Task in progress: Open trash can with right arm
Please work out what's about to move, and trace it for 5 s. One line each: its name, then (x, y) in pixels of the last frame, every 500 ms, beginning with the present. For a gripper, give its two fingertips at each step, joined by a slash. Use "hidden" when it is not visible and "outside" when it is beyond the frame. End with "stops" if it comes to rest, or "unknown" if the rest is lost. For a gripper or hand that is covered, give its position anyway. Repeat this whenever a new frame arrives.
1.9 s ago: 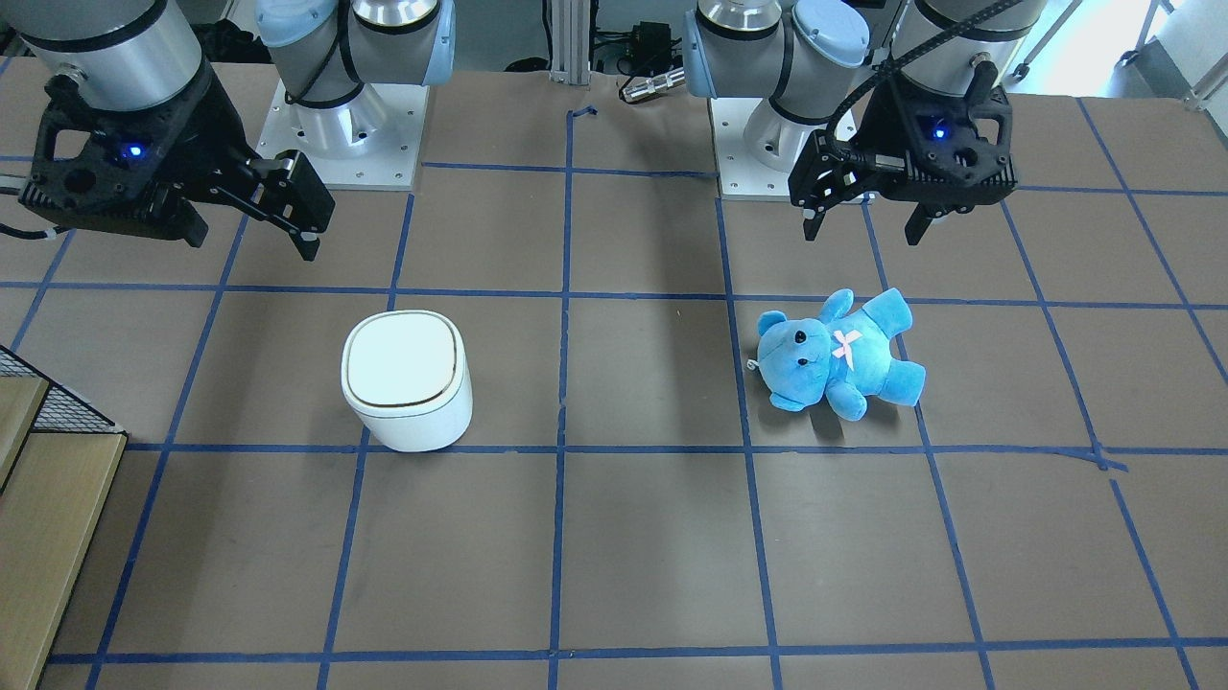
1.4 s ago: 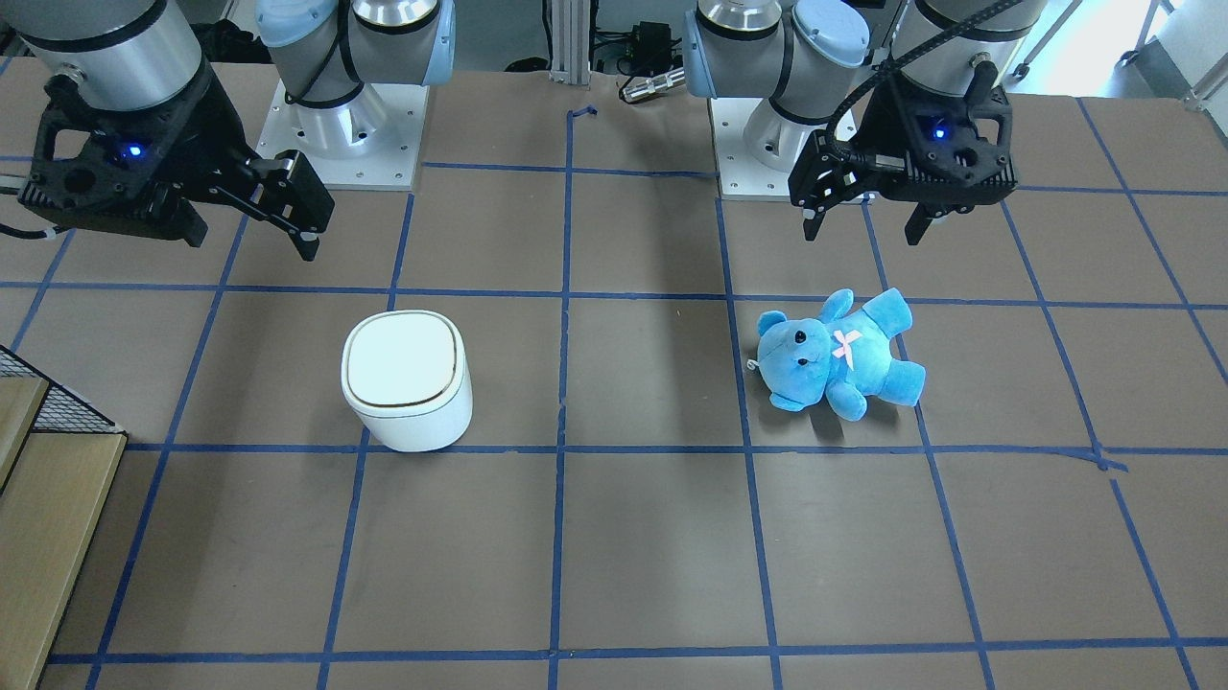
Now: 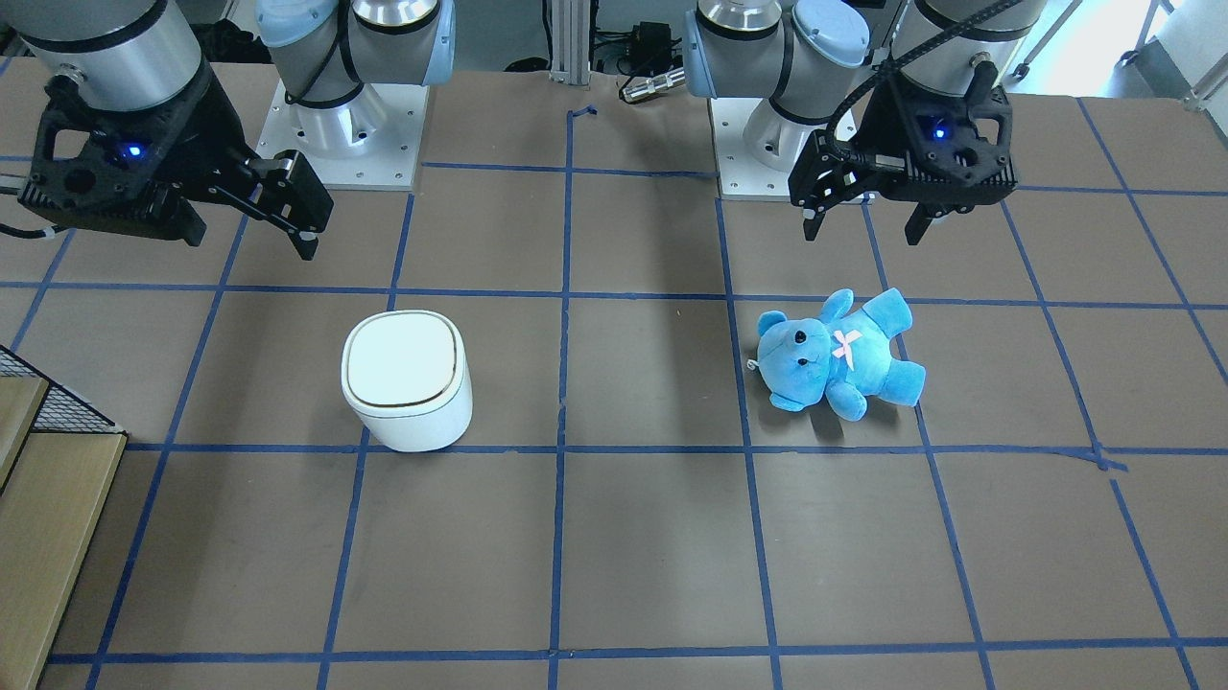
left gripper: (307, 259)/(315, 238) (323, 261)/(330, 245) (339, 266)/(345, 255) (358, 312)/(362, 306) (359, 324)/(363, 319) (365, 332)/(369, 326) (372, 339)/(376, 333) (375, 345)/(379, 340) (373, 351)/(377, 345) stops

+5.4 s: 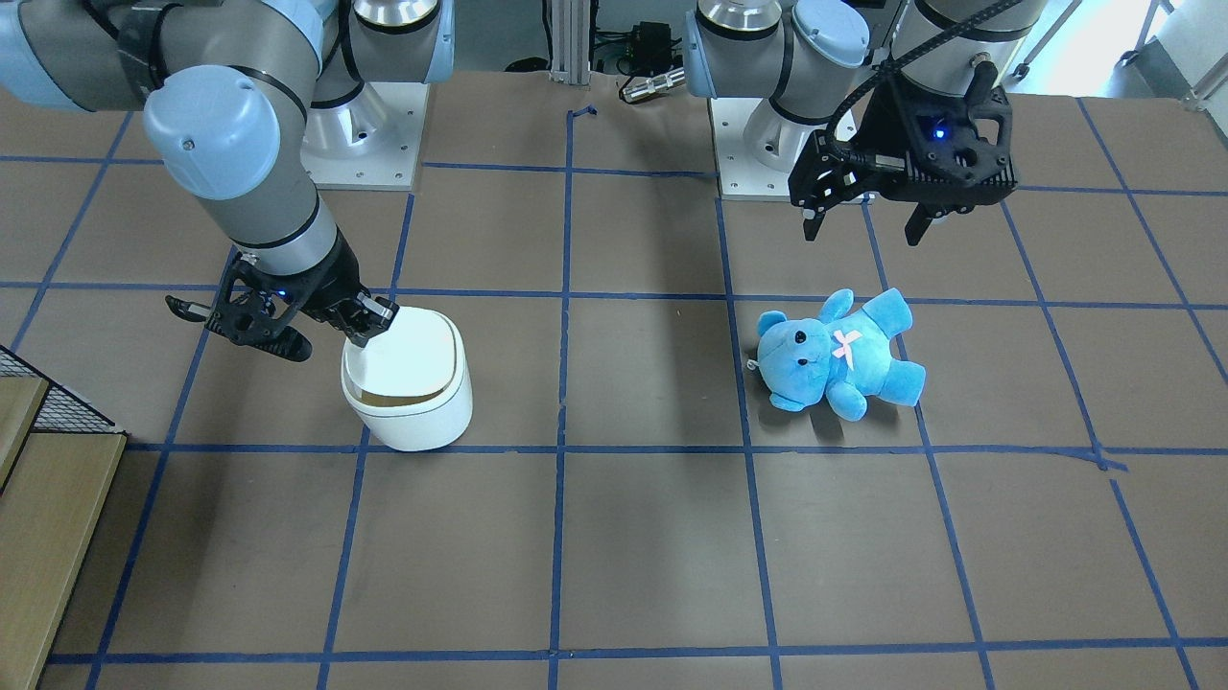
left gripper: (359, 345)/(363, 339) (342, 309)/(347, 302) (355, 292)/(361, 280) (345, 287)/(352, 271) (329, 283)/(336, 265) (313, 279)/(321, 258) (323, 268)/(331, 248) (333, 256)/(340, 237) (321, 258)/(328, 238) (309, 261)/(316, 240) (307, 262)/(315, 241)

